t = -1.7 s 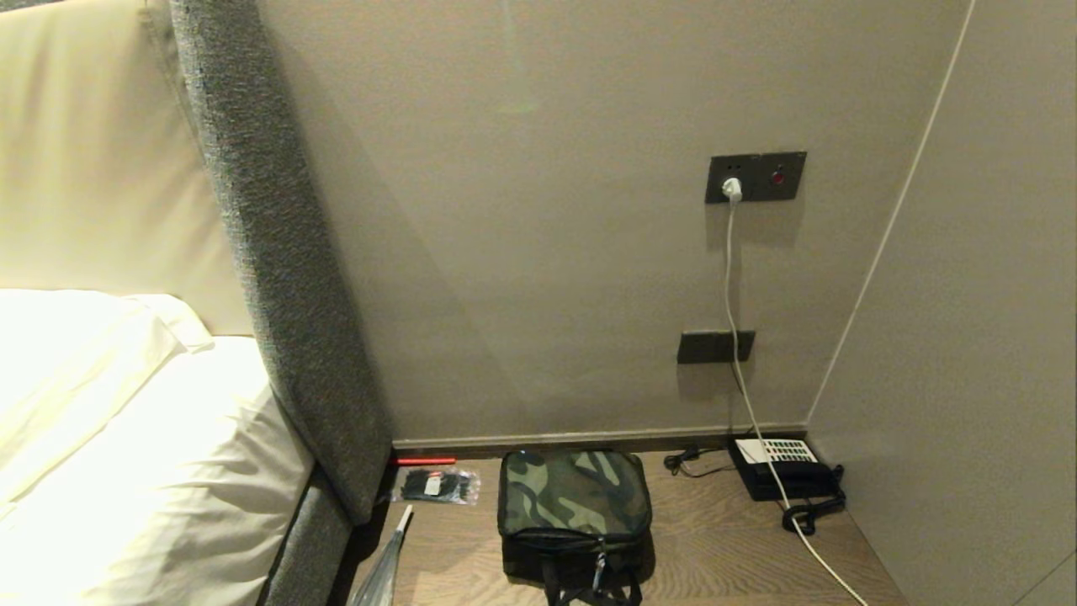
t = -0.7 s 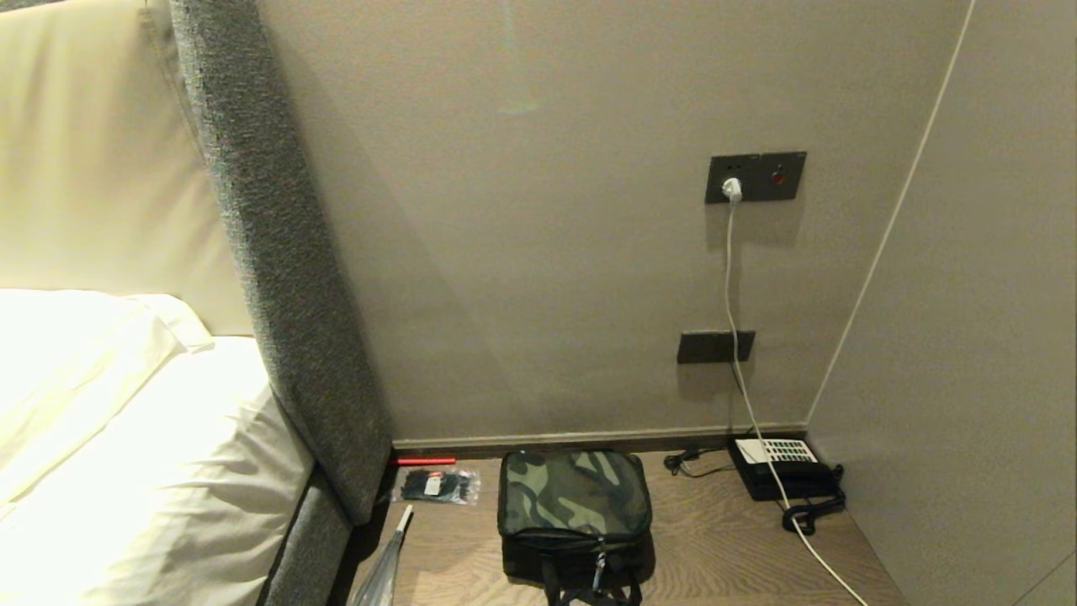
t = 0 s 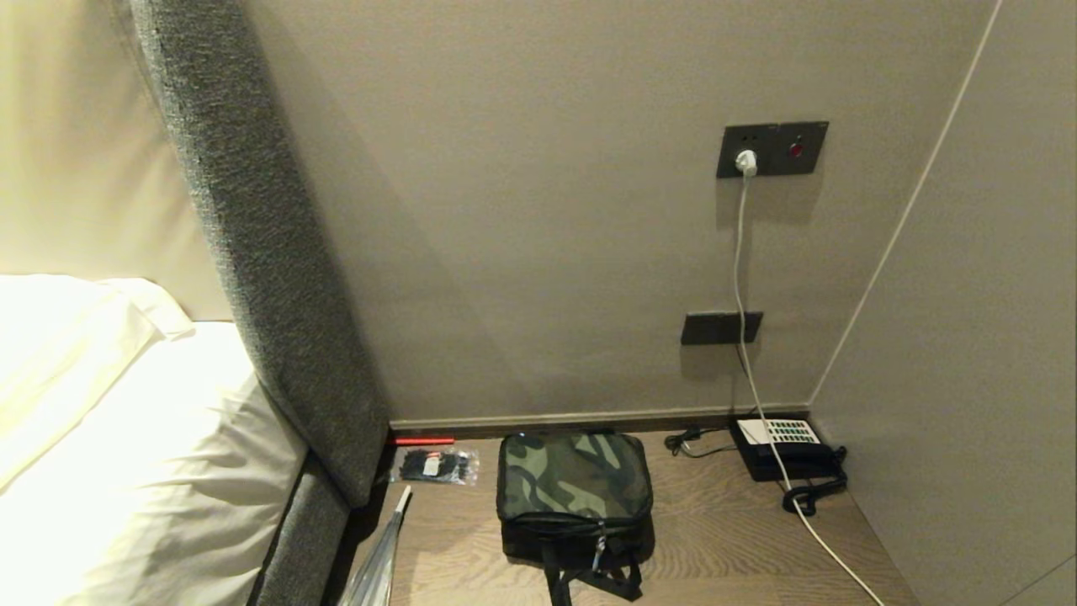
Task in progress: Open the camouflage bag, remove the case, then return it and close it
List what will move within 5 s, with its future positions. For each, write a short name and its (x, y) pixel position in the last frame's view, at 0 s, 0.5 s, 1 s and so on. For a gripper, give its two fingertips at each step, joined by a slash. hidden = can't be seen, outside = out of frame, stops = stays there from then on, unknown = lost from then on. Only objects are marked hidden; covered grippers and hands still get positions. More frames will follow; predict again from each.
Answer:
camouflage bag: (574, 497) (574, 473) (574, 450) (574, 428) (576, 406) (577, 384) (578, 361) (581, 339) (584, 320) (587, 304) (587, 301)

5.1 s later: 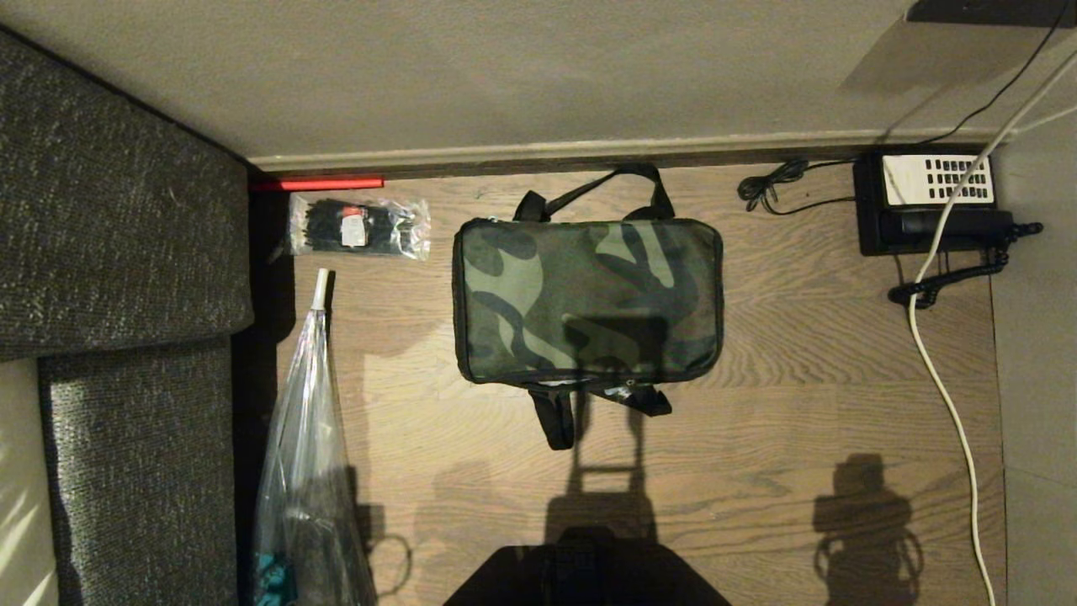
robot's right gripper: outside outside outside outside (1030, 570)/(1032, 569) (835, 475)/(836, 475) (697, 414)/(702, 413) (605, 425)/(652, 421) (588, 394)/(649, 389) (573, 391)/(636, 384) (567, 389)/(631, 381)

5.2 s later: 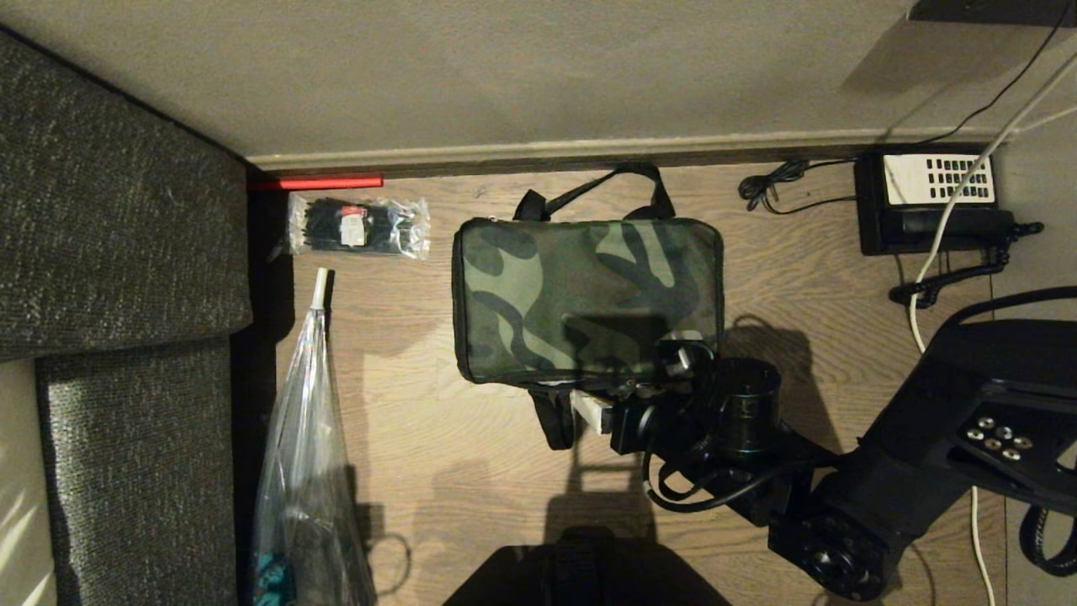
robot's right gripper: (568, 394)/(633, 385) (589, 394)/(624, 388) (606, 388)/(607, 388) (619, 424)/(620, 423) (641, 428)/(642, 427) (663, 408)/(664, 407) (683, 401)/(685, 400) (695, 393)/(697, 393) (712, 388)/(714, 388) (734, 385)/(735, 385) (752, 381)/(753, 381)

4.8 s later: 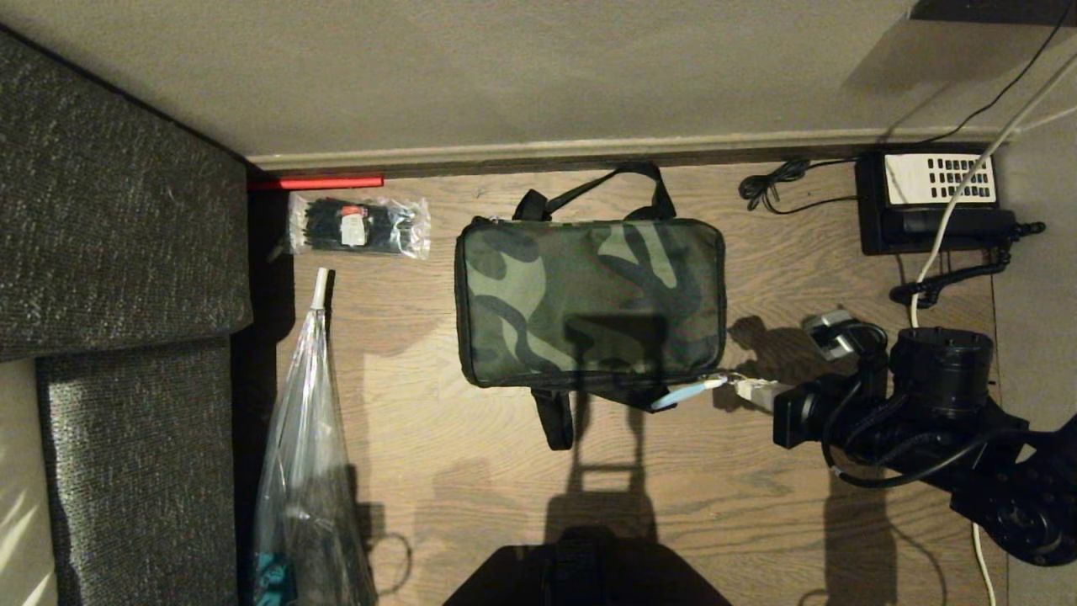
robot's right gripper: (745, 381)/(746, 381) (757, 380)/(759, 379) (761, 373)/(762, 373) (749, 379)/(750, 378) (732, 398)/(733, 397) (719, 406)/(720, 405) (739, 393)/(740, 392) (745, 392)/(746, 391) (745, 402)/(767, 386) (710, 398)/(745, 367) (677, 409)/(714, 364)

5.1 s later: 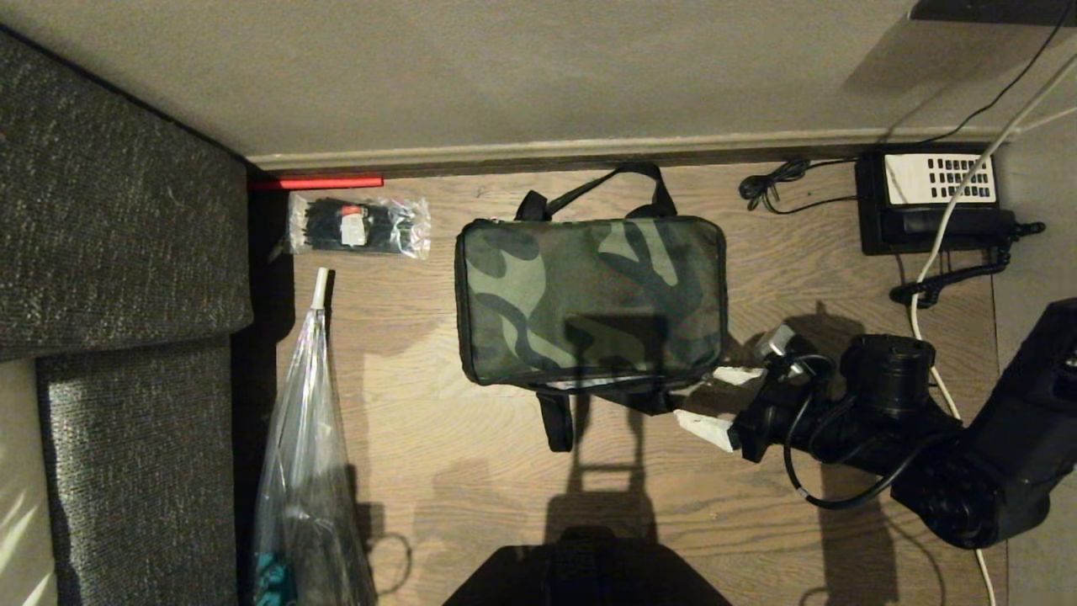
robot's right gripper: (674, 415)/(710, 369) (672, 420)/(709, 372) (675, 400)/(709, 356) (693, 375)/(695, 373) (694, 375)/(695, 373) (709, 370)/(710, 369) (734, 382)/(735, 380) (763, 377)/(764, 375) (768, 372)/(769, 370) (772, 364)/(773, 362) (775, 354)/(776, 352)

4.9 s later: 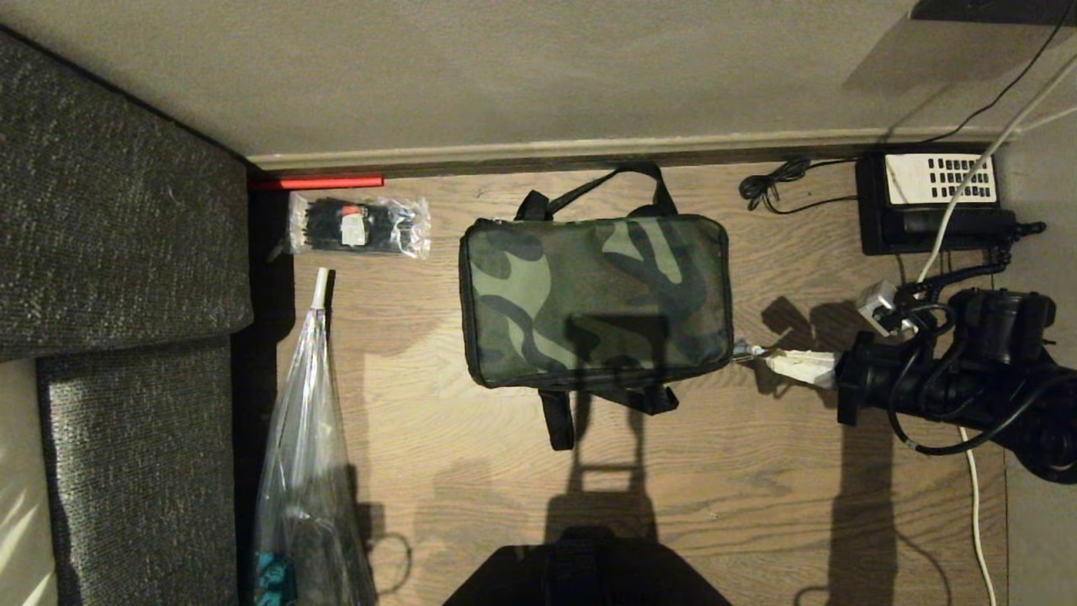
robot's right gripper: (775, 355)/(776, 354) (773, 336)/(774, 335) (769, 314)/(770, 313) (758, 300)/(759, 299) (750, 285)/(752, 285) (745, 272)/(746, 271) (742, 263)/(743, 263) (742, 263)/(743, 262) (739, 270)/(740, 269) (738, 272)/(739, 271) (740, 252)/(741, 252)

